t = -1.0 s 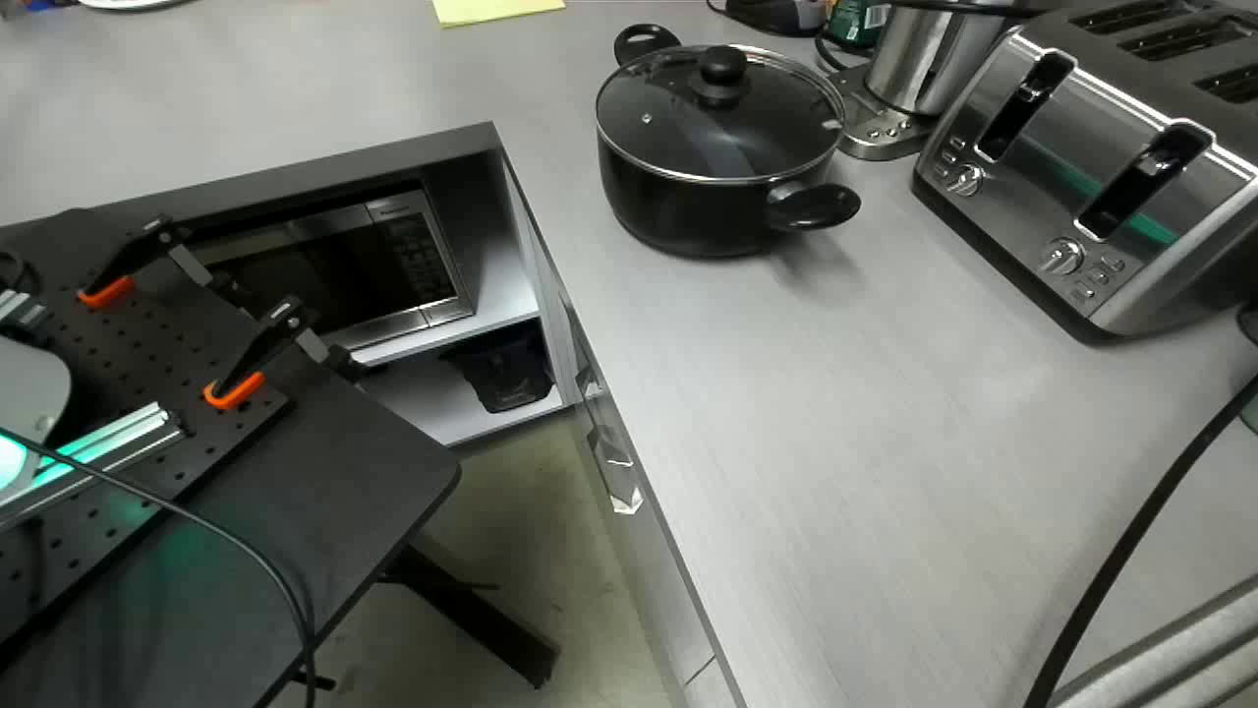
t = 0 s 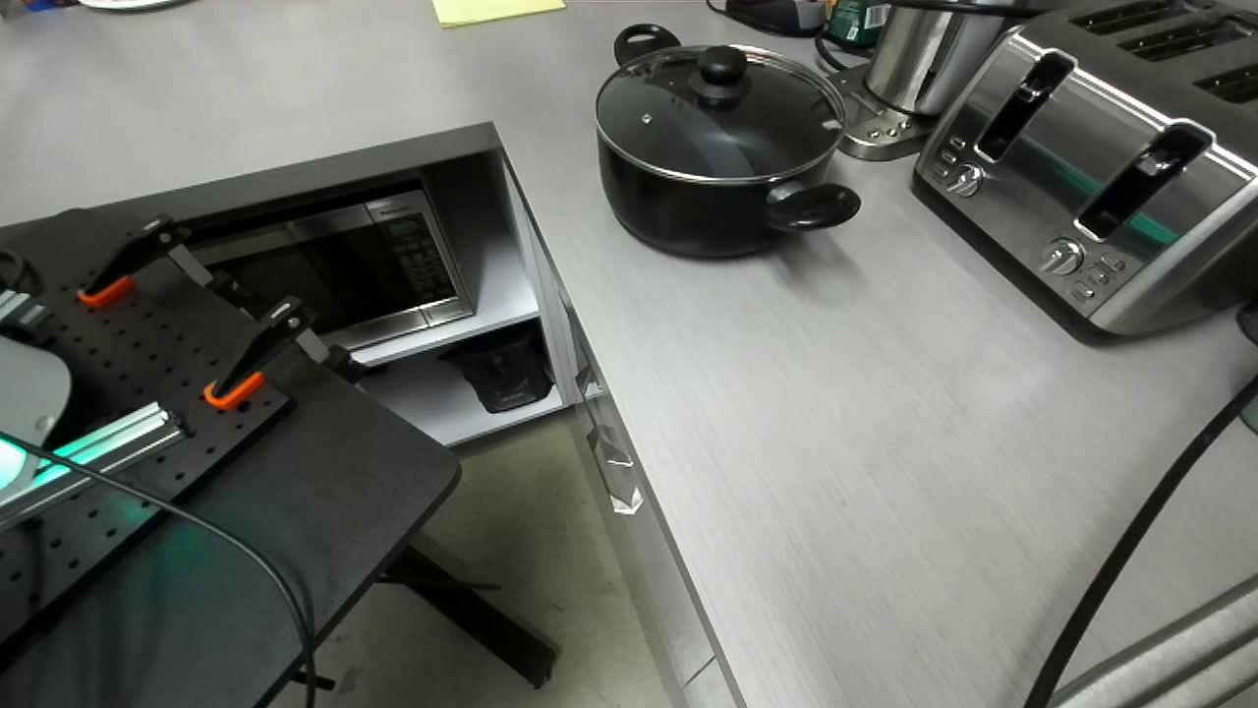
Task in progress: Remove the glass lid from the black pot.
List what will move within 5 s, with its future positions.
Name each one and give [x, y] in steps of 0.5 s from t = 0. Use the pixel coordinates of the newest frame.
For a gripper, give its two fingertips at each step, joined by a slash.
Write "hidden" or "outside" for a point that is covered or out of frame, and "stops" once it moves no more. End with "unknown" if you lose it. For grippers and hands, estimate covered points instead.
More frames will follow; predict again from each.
glass lid with black knob: [719, 112] [719, 112] [719, 112] [719, 112] [719, 112] [719, 112] [719, 110] [719, 109] [709, 92] [683, 50] [664, 20]
black robot gripper: outside outside outside [704, 55]/[702, 14] [733, 84]/[725, 46] [731, 83]/[723, 48] [727, 83]/[721, 55] [723, 84]/[719, 61] [721, 85]/[717, 65] outside outside

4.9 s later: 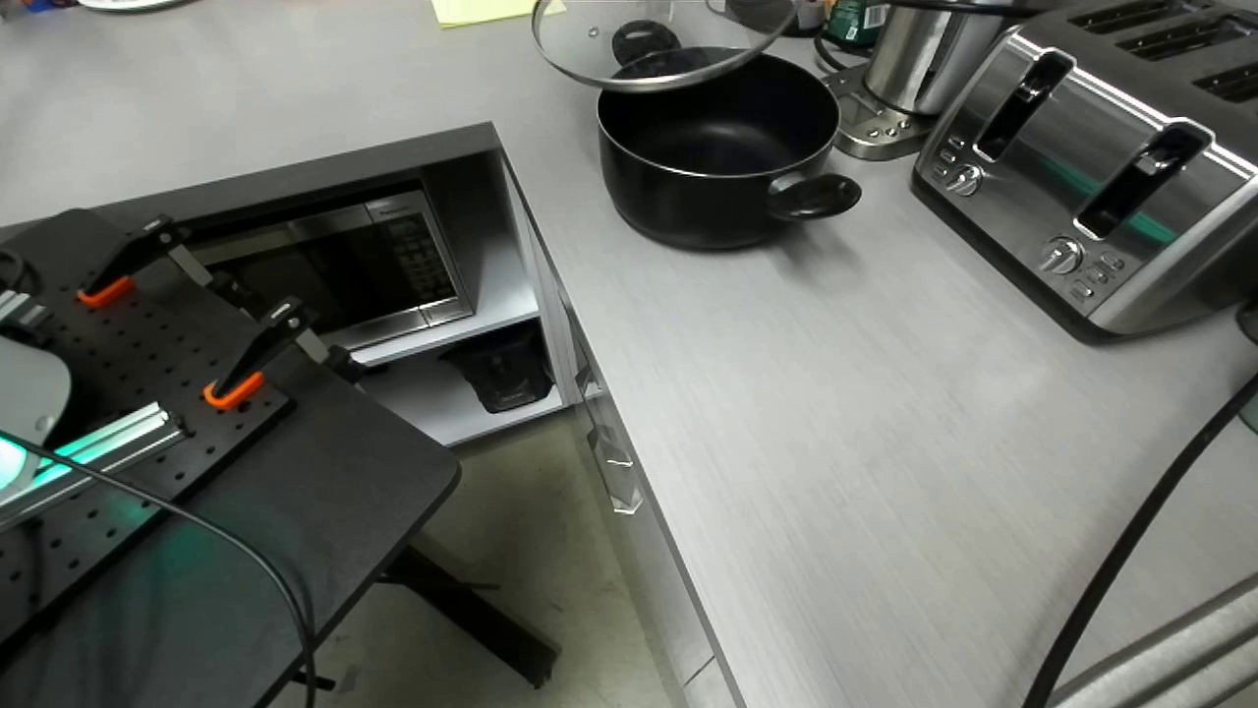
glass lid with black knob: [664, 20] hidden hidden hidden hidden [541, 93] [542, 97] [543, 102] [537, 110] stops
black robot gripper: outside outside outside outside outside [550, 71]/[533, 65] [551, 78]/[533, 72] [552, 84]/[533, 78] [548, 92]/[528, 85] [549, 90]/[523, 79] [554, 77]/[507, 57]

